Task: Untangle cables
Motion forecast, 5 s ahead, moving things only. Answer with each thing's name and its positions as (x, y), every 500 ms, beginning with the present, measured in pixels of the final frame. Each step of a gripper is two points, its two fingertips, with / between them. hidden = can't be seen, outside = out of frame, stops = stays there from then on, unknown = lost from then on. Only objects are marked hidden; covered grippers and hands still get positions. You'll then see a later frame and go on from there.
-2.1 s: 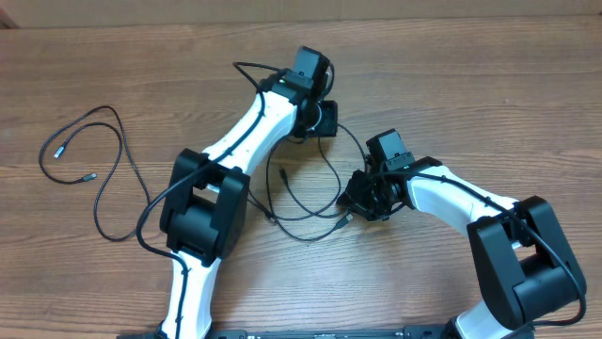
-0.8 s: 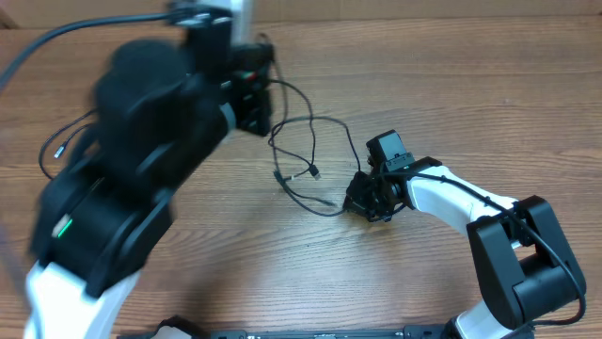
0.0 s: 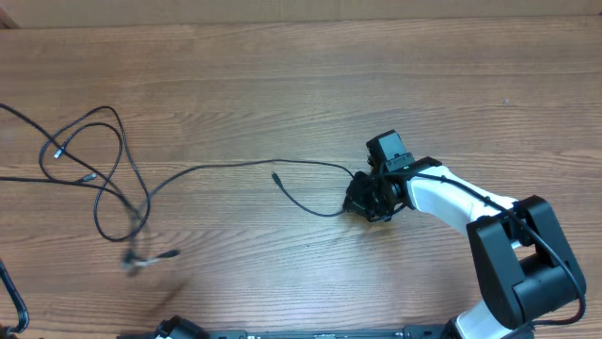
black cable with white tag: (66, 174) (118, 188) (105, 144) (88, 131) (75, 139) (87, 149) (86, 154) stops
plain black USB cable: (261, 186) (256, 169) (275, 167) (331, 163) (360, 160) (347, 154) (340, 152) (337, 152) (322, 157) (316, 168) (320, 176)
robot's left gripper: outside outside (72, 48)/(75, 47) outside (9, 72)/(9, 72) (26, 135)/(29, 130) (72, 166)/(91, 133) (138, 152)/(169, 127) (224, 145)/(266, 142) (229, 161)/(269, 160) (260, 173)/(291, 173)
robot's right gripper: (348, 206)/(348, 206) (348, 206)/(348, 206) (375, 195)/(375, 195) (452, 186)/(452, 186) (481, 193)/(481, 193) (423, 187)/(423, 187) (422, 188)/(422, 188) (419, 194)/(419, 194) (369, 215)/(370, 215) (343, 237)/(350, 241) (401, 188)/(435, 212)

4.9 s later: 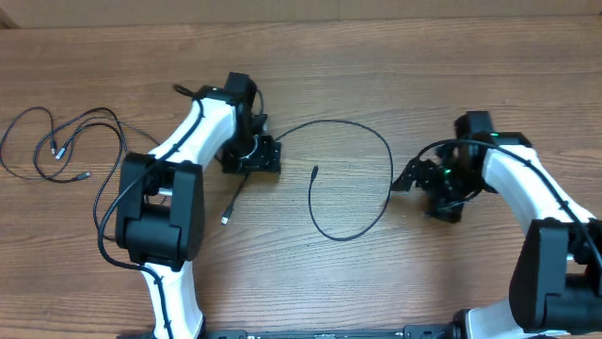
plain black USB cable: (320, 175) (322, 177) (322, 178) (322, 179) (322, 179) (322, 179) (322, 179) (315, 176) (302, 173) (296, 171) (296, 172)
robot's left gripper: (249, 173)/(279, 172) (295, 178)/(317, 181) (314, 184)/(322, 186) (306, 181)/(323, 183) (305, 181)/(324, 184) (305, 181)/(324, 184) (306, 181)/(322, 183) (288, 186)/(289, 186) (239, 150)/(240, 151) (243, 153)/(253, 160) (231, 179)/(244, 181)
robot's right gripper: (393, 190)/(423, 212) (400, 194)/(431, 221) (397, 193)/(426, 221) (393, 183)/(418, 211) (394, 172)/(419, 198) stops

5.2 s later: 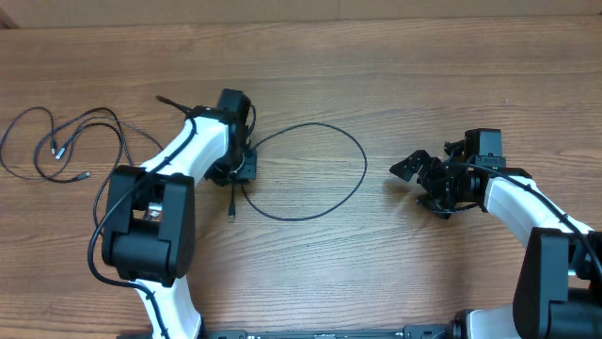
plain black USB cable: (295, 172) (295, 173) (281, 158) (167, 99) (143, 122) (161, 133) (156, 137) (132, 137) (121, 145) (115, 155) (109, 164)
robot's left gripper: (234, 182)/(243, 182) (240, 182)/(241, 182) (224, 148)/(224, 148) (130, 96)/(131, 96) (120, 130)/(120, 130) (145, 137)/(145, 137) (145, 140)/(145, 140) (96, 154)/(97, 153) (52, 181)/(53, 179) (55, 192)/(88, 152) (121, 165)/(155, 135)

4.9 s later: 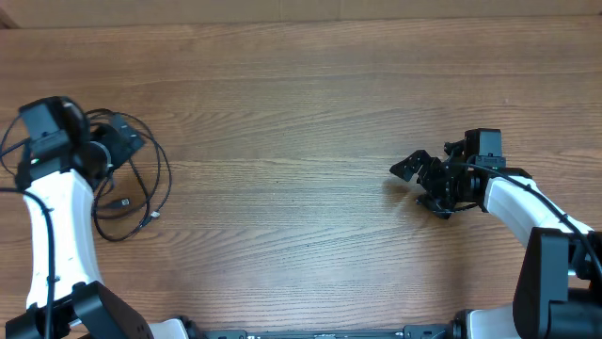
robot's left gripper: (107, 167)/(141, 135) (129, 163)/(163, 134) stops

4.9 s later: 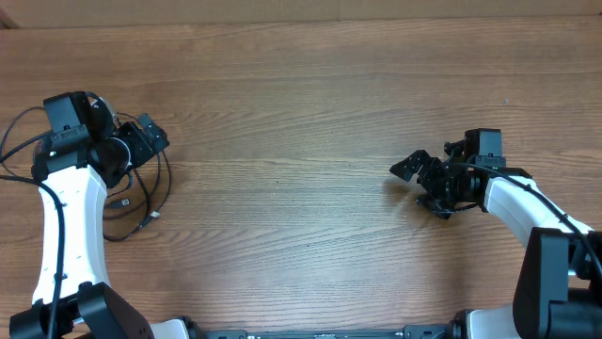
robot's left gripper: (129, 163)/(163, 134) (129, 163)/(163, 134) (115, 153)/(153, 124) (186, 134)/(235, 127) (210, 148)/(256, 147) (207, 181)/(249, 182) (192, 203)/(233, 199) (171, 203)/(215, 198) stops

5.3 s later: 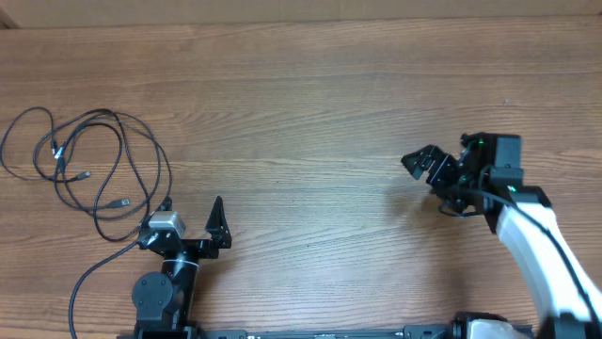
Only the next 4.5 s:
robot's right gripper: (405, 160)/(433, 184) (439, 154)/(472, 160) (434, 171)/(466, 180) (423, 207)/(455, 223) (416, 237)/(446, 249) (410, 245)/(440, 256) (402, 238)/(432, 244) (414, 204)/(446, 192) (416, 202)/(448, 187) (409, 203)/(440, 189)

